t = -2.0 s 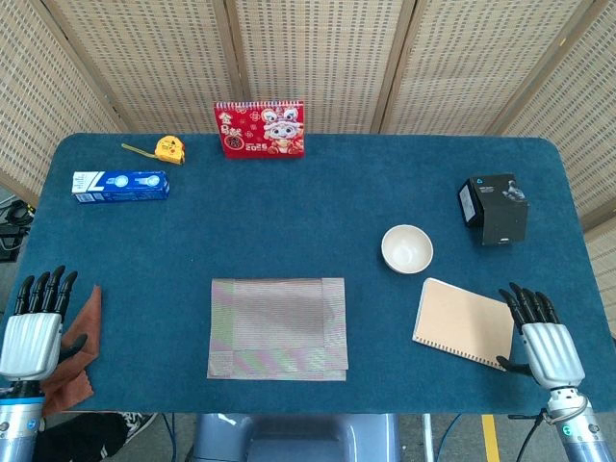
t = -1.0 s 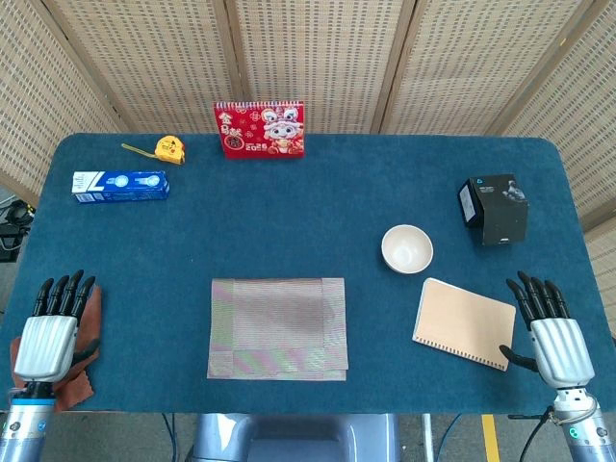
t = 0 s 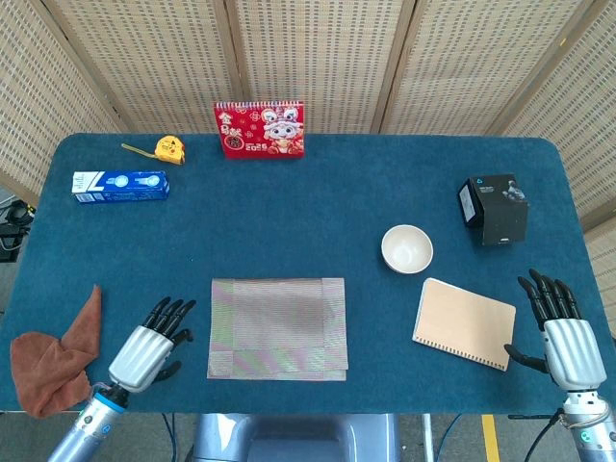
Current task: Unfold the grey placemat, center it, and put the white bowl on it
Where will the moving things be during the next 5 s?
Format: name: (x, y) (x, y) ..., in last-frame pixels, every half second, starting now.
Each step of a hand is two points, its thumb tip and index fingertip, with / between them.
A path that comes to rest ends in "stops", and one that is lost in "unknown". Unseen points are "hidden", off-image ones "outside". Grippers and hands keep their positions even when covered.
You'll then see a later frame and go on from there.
grey placemat: (277, 329) (277, 329) (278, 329) (279, 327) (280, 325) (278, 326) (276, 323) (273, 316) (272, 310) (272, 308) (275, 291)
left robot hand: (180, 363)/(191, 339) (199, 372)/(210, 352) (207, 371)/(216, 356) (215, 372)/(222, 359) (218, 369)/(221, 363) (214, 368)/(218, 361) (209, 333)/(214, 324) (211, 269)/(216, 261) (224, 224)/(229, 215) (218, 218)/(222, 207) (207, 213)/(215, 182)
right robot hand: (504, 346)/(519, 277) (506, 345)/(522, 277) (506, 346)/(522, 277) (505, 347)/(522, 278) (505, 347)/(522, 278) (505, 347)/(522, 278) (508, 346)/(526, 277) (519, 341)/(537, 270) (527, 333)/(550, 266) (525, 335)/(545, 267) (522, 337)/(541, 268)

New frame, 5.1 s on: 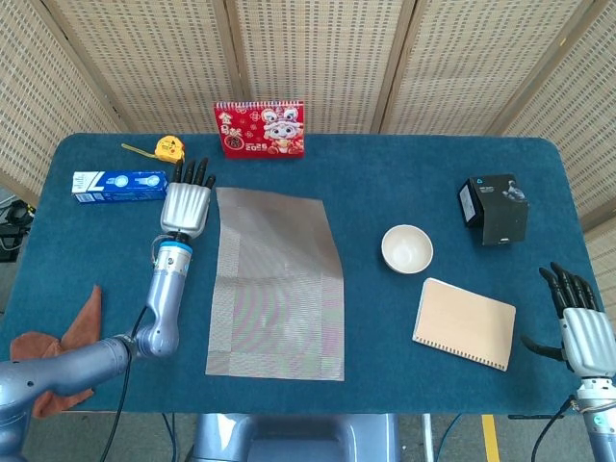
left robot hand: (205, 212)/(214, 176) (175, 238)/(181, 188) (121, 293)/(118, 231) (87, 337)/(77, 274) (83, 338)/(72, 275) (70, 337)/(53, 272) (59, 334)/(36, 268) stops
right robot hand: (522, 337)/(540, 269) (516, 345)/(530, 274) (500, 351)/(506, 284) (476, 363)/(471, 301) (428, 375)/(409, 329) (378, 385)/(357, 343) (347, 387)/(326, 346) (342, 376)/(324, 337) (334, 375)/(318, 335) (332, 375)/(317, 331) (338, 375)/(321, 329)

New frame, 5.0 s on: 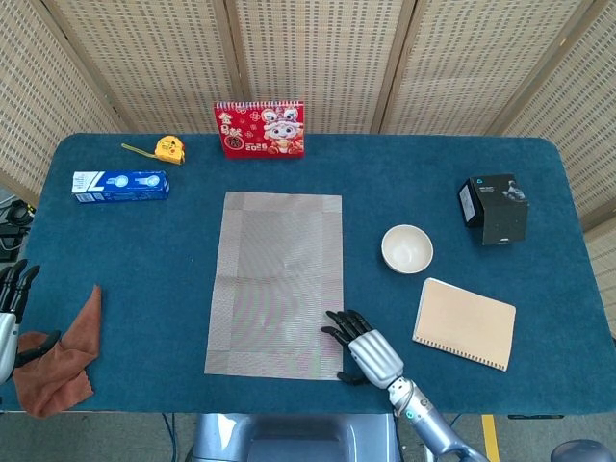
grey placemat: (278, 286) (278, 286) (278, 286) (278, 286) (279, 286) (281, 287) (285, 289) (296, 289) (322, 287) (351, 282) (355, 279)
right robot hand: (338, 375)/(321, 329) (344, 379)/(325, 333) (341, 386)/(322, 338) (331, 380)/(315, 333) (325, 371)/(321, 353) (327, 371)/(326, 359) (335, 367)/(334, 357) (360, 353)/(359, 341) (408, 323)/(406, 310) (441, 290)/(438, 274) (442, 276)/(439, 260)

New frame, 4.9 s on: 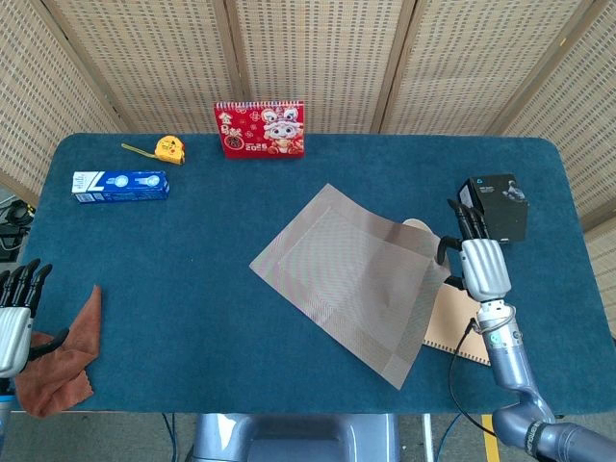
grey placemat: (355, 280) (358, 274) (375, 270) (374, 271) (366, 271) stops
left robot hand: (67, 329)/(51, 265) (68, 329)/(52, 265) (70, 330)/(55, 266) (72, 330)/(58, 266) (78, 330)/(66, 266) (109, 312)/(108, 250) (169, 290)/(182, 235) (218, 280)/(241, 229) (247, 280)/(271, 237) (261, 283)/(284, 244) (269, 281)/(289, 247)
right robot hand: (443, 279)/(440, 264) (445, 264)/(441, 248) (471, 259)/(472, 230) (489, 268)/(506, 208) (521, 302)/(550, 240) (527, 310)/(558, 248) (531, 309)/(566, 246) (535, 307)/(572, 243) (541, 304)/(582, 240) (544, 302)/(587, 239) (544, 302)/(588, 239)

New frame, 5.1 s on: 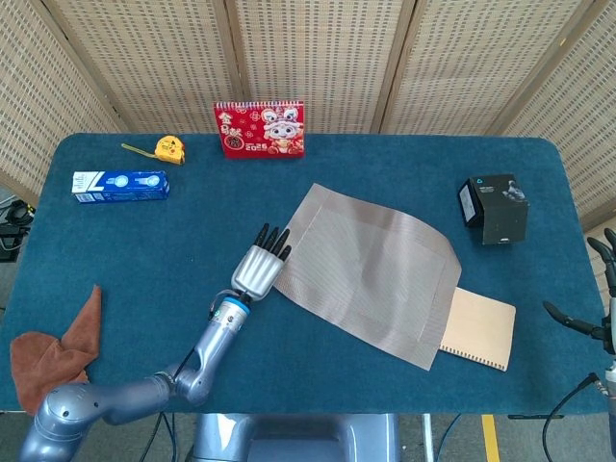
grey placemat: (363, 272) (356, 279) (346, 282) (318, 291) (297, 308) (294, 312) stops
left robot hand: (270, 280)/(290, 247) (269, 277)/(280, 260) (255, 279)/(266, 261) (229, 300)/(240, 282) (218, 343)/(231, 324) (199, 346)/(215, 314) (170, 342)/(187, 294) (136, 340)/(139, 279) (115, 329)/(109, 266) (108, 323)/(98, 258) (107, 321)/(97, 257)
right robot hand: (544, 302)/(588, 239) (540, 305)/(583, 241) (537, 308)/(579, 242) (531, 311)/(570, 245) (524, 314)/(561, 249) (520, 317)/(552, 252) (515, 319)/(543, 254) (494, 313)/(506, 252) (433, 286)/(429, 246) (417, 281)/(413, 246) (413, 270)/(411, 253)

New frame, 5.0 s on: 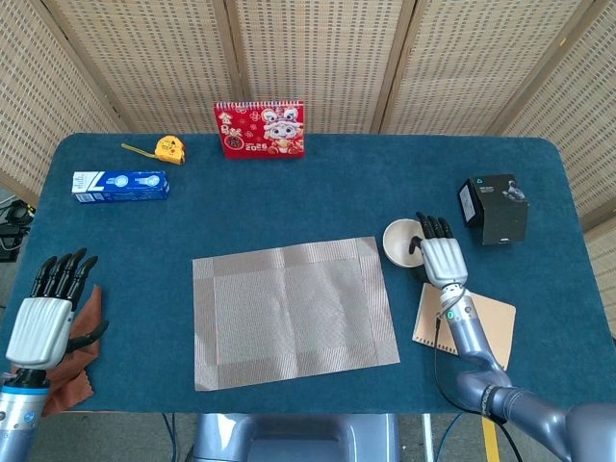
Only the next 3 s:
white bowl: (408, 243) (404, 239) (394, 248) (372, 265) (348, 278) (327, 289) (303, 303)
right robot hand: (413, 270)/(411, 253) (411, 267)/(409, 258) (403, 276)/(400, 265) (385, 291)/(382, 278) (364, 300)/(360, 289) (342, 311)/(339, 300) (317, 325)/(314, 314)

